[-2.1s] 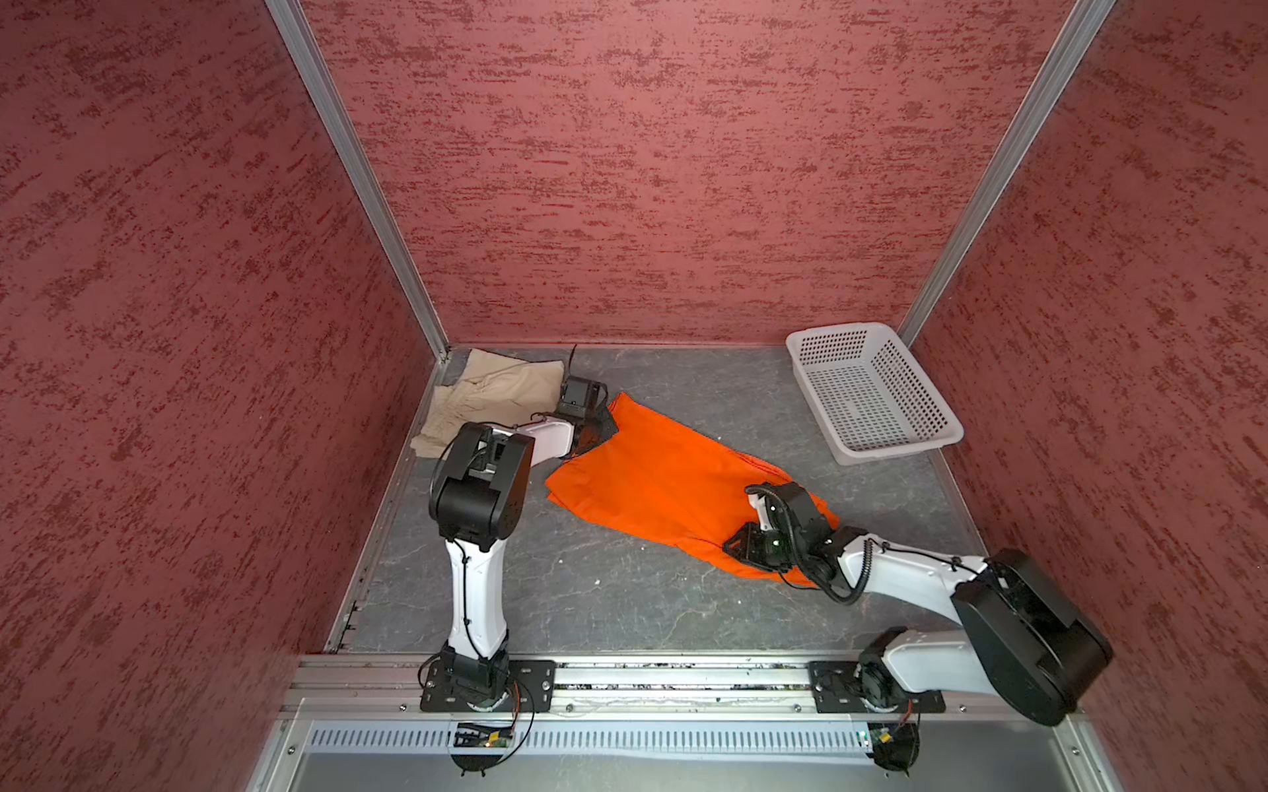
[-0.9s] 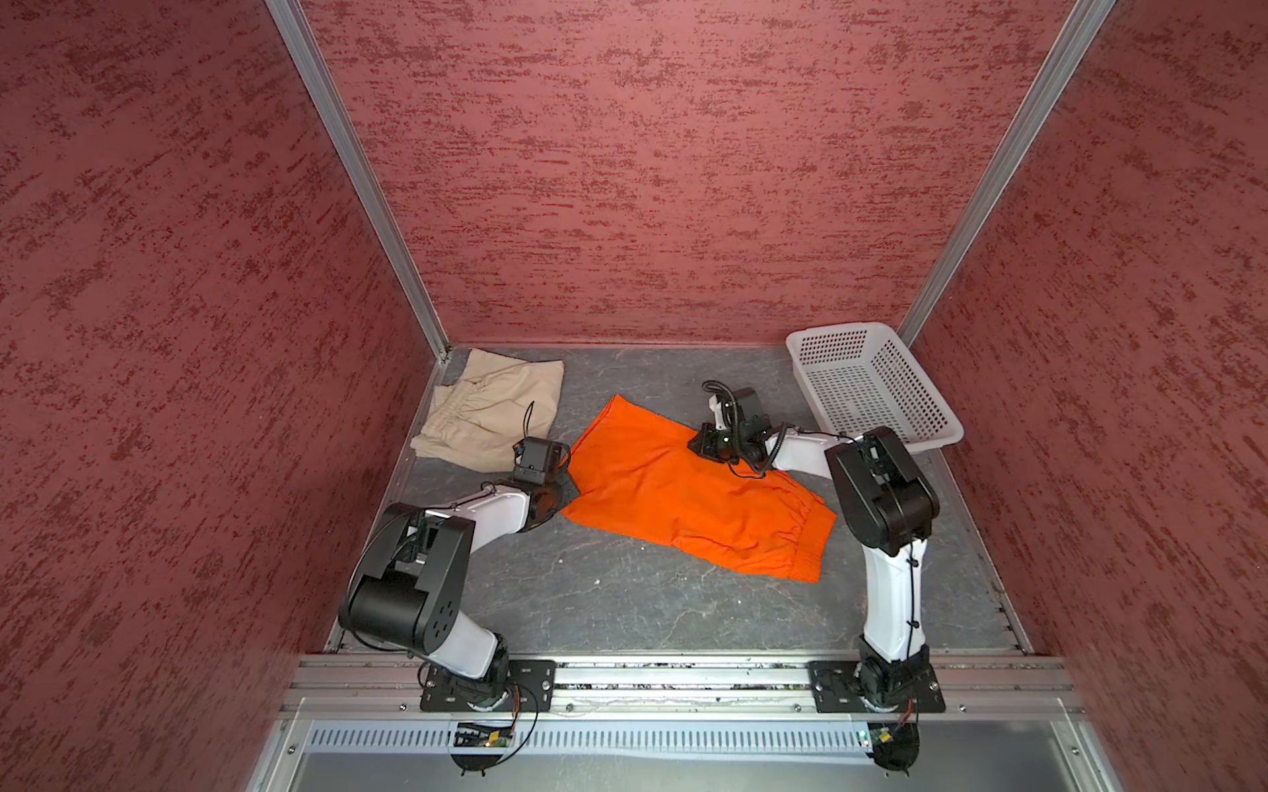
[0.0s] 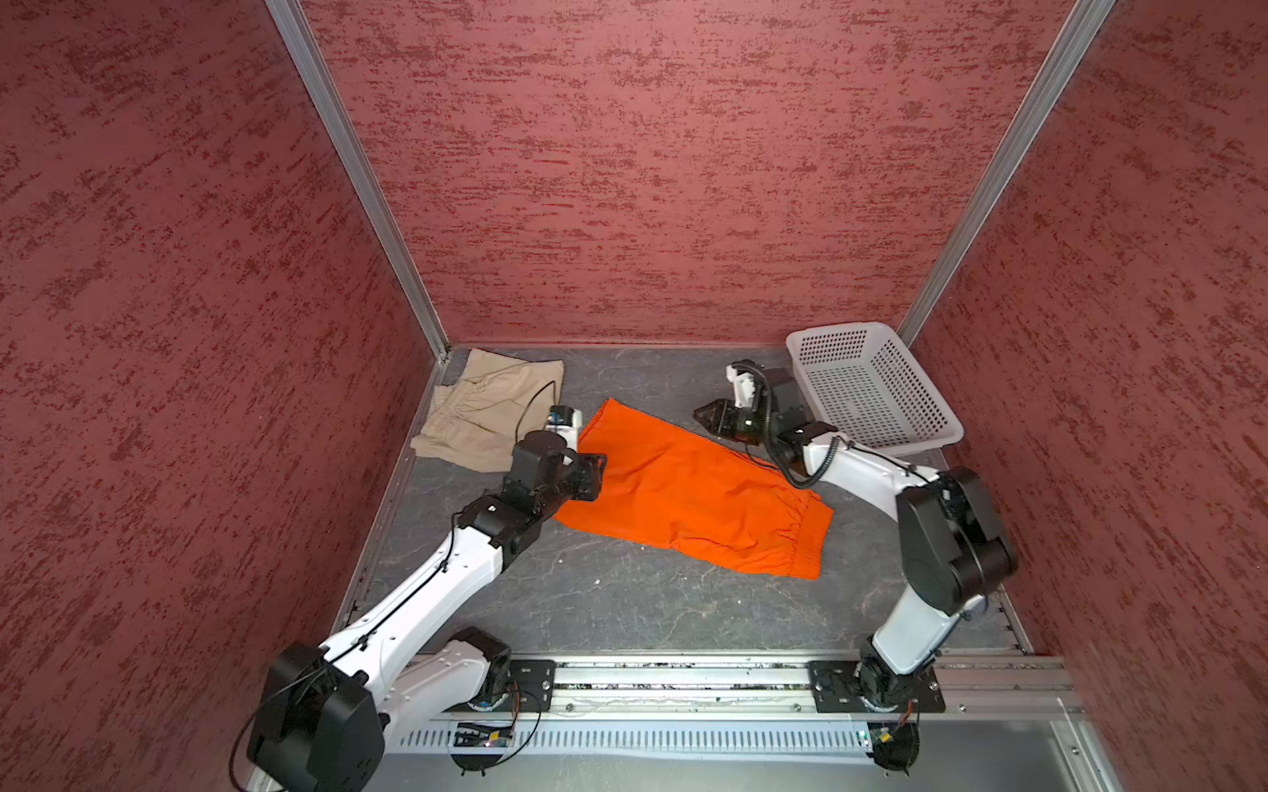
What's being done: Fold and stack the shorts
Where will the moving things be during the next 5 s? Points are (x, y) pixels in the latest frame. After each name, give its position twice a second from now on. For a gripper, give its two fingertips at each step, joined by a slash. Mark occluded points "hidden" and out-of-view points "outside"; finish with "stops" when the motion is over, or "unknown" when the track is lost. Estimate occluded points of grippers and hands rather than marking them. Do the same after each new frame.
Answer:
orange shorts: (685, 493) (684, 491) (681, 490) (678, 489) (670, 479) (668, 477) (669, 478) (675, 485) (681, 485) (685, 475) (689, 465)
robot's left gripper: (587, 458)/(608, 460) (740, 492)/(751, 526) (800, 544)/(797, 583) (797, 553)/(796, 575) (786, 537)/(788, 550) (787, 529)/(790, 541) (787, 529)/(790, 541) (774, 527)/(781, 553) (676, 474)/(696, 487) (606, 488)/(628, 487) (621, 504)/(635, 501)
robot's right gripper: (698, 412)/(706, 415) (816, 434)/(823, 441) (851, 456)/(859, 468) (843, 473)/(853, 487) (827, 485)/(836, 506) (799, 513)/(805, 539) (786, 512)/(792, 539) (789, 528)/(792, 536) (802, 505)/(806, 507) (818, 436)/(823, 437) (768, 413)/(773, 413)

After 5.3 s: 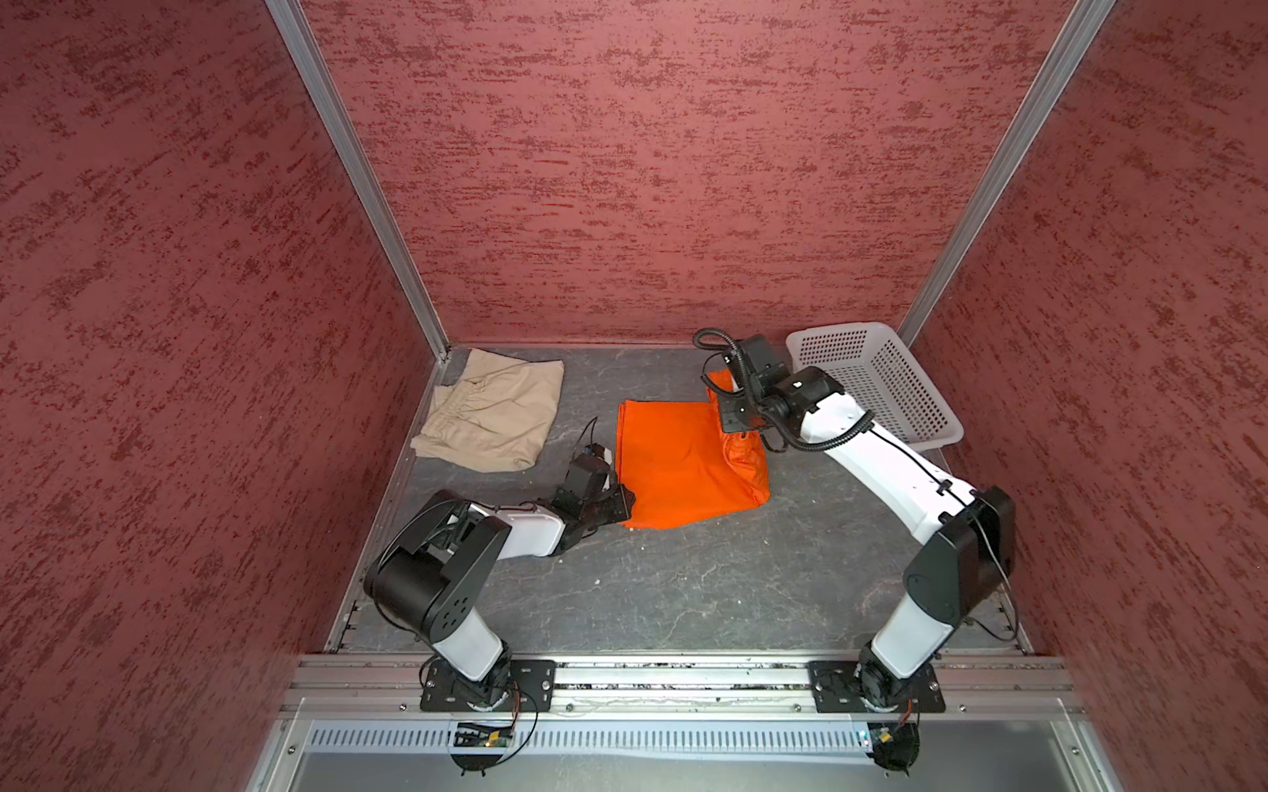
orange shorts: (691, 459) (685, 463) (678, 467) (675, 465) (679, 468) (708, 491) (716, 497) stops
robot's left gripper: (625, 501)/(635, 499) (627, 499)/(636, 497) (615, 501)/(631, 498) (605, 466)/(619, 463) (629, 477)/(640, 474) (625, 496)/(643, 491) (618, 492)/(636, 483) (634, 492)/(650, 482) (646, 488)/(655, 482) (647, 490)/(650, 488) (656, 465)/(660, 464)
robot's right gripper: (733, 413)/(738, 412) (687, 431)/(692, 430) (634, 448)/(655, 447) (679, 431)/(688, 431) (699, 498)/(705, 499) (732, 521)/(751, 522) (672, 467)/(699, 461) (669, 474)/(692, 468) (668, 475)/(688, 470) (677, 475)/(679, 475) (681, 476)/(682, 475)

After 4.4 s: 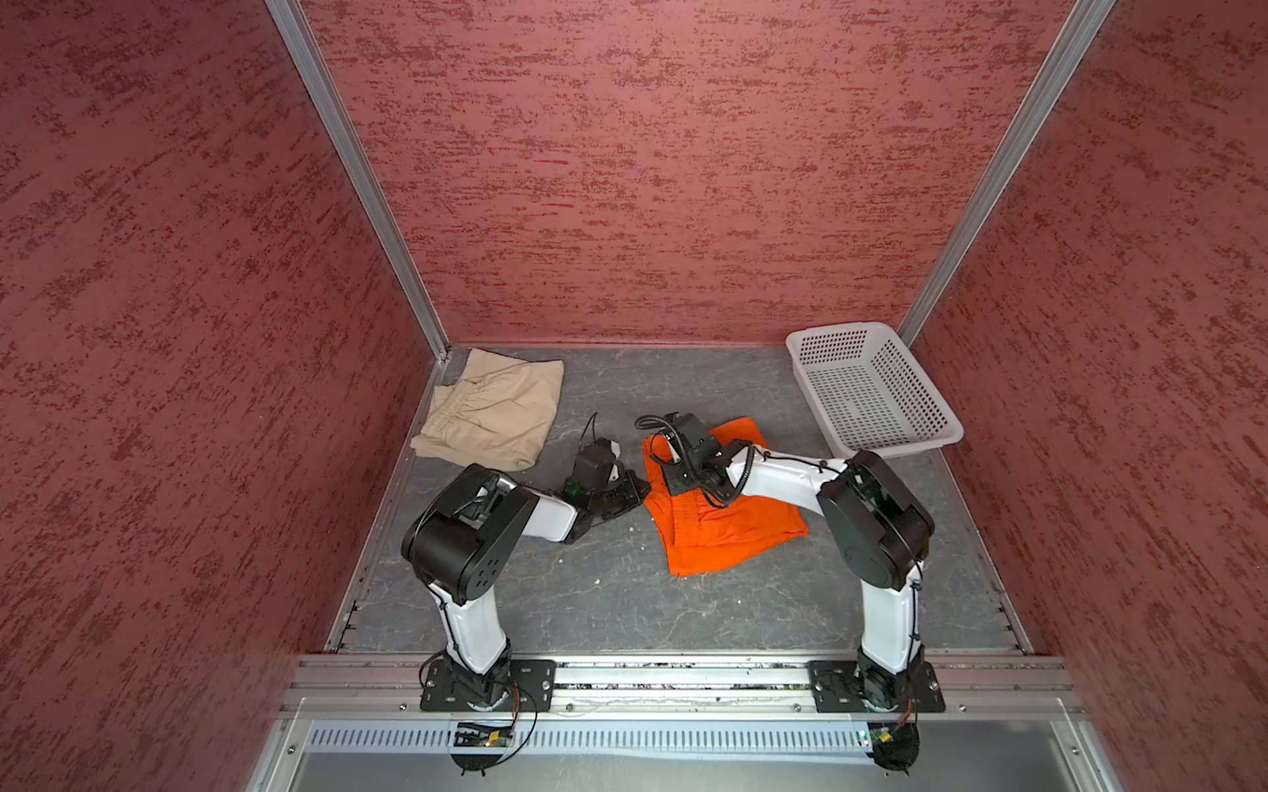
orange shorts: (721, 501) (718, 499) (719, 499) (719, 499) (719, 499) (716, 498) (712, 496) (709, 495) (687, 484) (624, 450) (580, 421)
robot's left gripper: (647, 490)/(651, 488) (654, 469)/(658, 468) (658, 469)/(666, 467) (624, 448)/(644, 443) (629, 502)/(652, 490) (636, 513)/(660, 498) (649, 510)/(671, 495) (667, 502)/(678, 496) (656, 479)/(660, 478) (592, 423)/(597, 424) (554, 375)/(558, 376)
robot's right gripper: (675, 473)/(677, 473) (679, 472)/(680, 472) (676, 483)/(679, 481) (668, 465)/(685, 458) (681, 497)/(687, 496) (685, 492)/(699, 490) (698, 520)/(706, 519) (695, 518)/(702, 516) (691, 512)/(703, 510) (696, 505)/(707, 503) (698, 514)/(709, 513)

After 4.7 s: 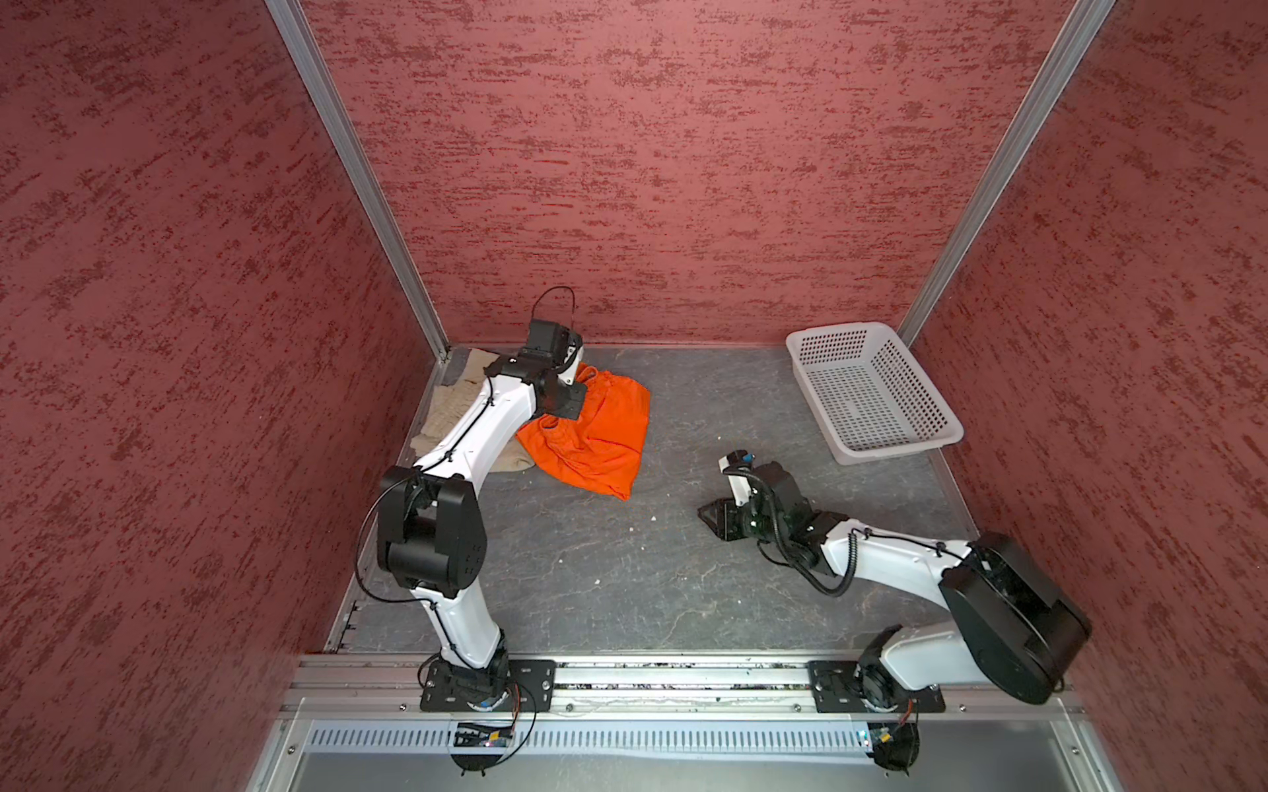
orange shorts: (590, 430) (573, 415) (555, 401) (539, 392) (526, 396) (517, 402) (499, 406) stops
robot's left gripper: (567, 402)/(571, 403) (549, 358)/(553, 360) (542, 350)/(547, 352) (523, 350)/(528, 352) (505, 351)/(510, 353) (484, 362)/(489, 364) (428, 365)/(464, 369) (463, 362)/(498, 362) (479, 423)/(516, 418) (490, 400)/(541, 395) (500, 462)/(547, 460)
robot's right gripper: (699, 512)/(710, 511) (698, 518)/(708, 517) (698, 517)/(708, 517) (697, 519)/(707, 518) (697, 520)/(708, 519) (698, 523)/(708, 522) (697, 519)/(707, 518) (694, 513)/(705, 512) (694, 510)/(707, 509) (759, 425)/(800, 428) (827, 456)/(875, 466)

